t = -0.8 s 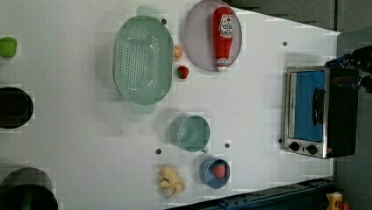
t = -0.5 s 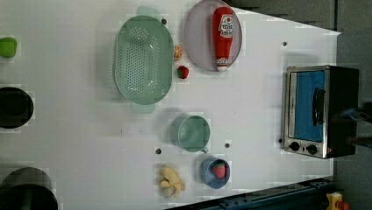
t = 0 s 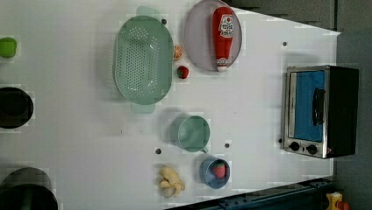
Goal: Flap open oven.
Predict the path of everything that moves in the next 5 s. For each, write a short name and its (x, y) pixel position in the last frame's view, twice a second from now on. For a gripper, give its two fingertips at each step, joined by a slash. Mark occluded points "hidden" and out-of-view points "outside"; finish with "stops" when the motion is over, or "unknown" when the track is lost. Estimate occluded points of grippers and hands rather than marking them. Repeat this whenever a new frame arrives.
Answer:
blue oven door with black handle: (308, 106) (308, 106) (308, 106) (308, 106) (308, 106) (308, 106) (308, 106) (307, 106) (303, 106) (292, 105) (282, 105)
robot gripper: outside (349, 125)/(352, 131) (349, 127)/(351, 130) (344, 125)/(345, 128) (336, 117)/(337, 119) (325, 112)/(325, 115) (320, 111)/(320, 113) (316, 110)/(316, 112) (305, 108)/(305, 111) (285, 108)/(285, 110) (271, 108)/(271, 110)

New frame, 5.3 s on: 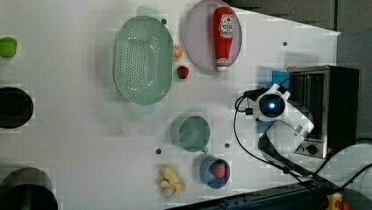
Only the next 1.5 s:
robot gripper: (266, 108)/(266, 110) (264, 95)/(265, 98) (281, 78)/(285, 83) (340, 92)/(343, 98)

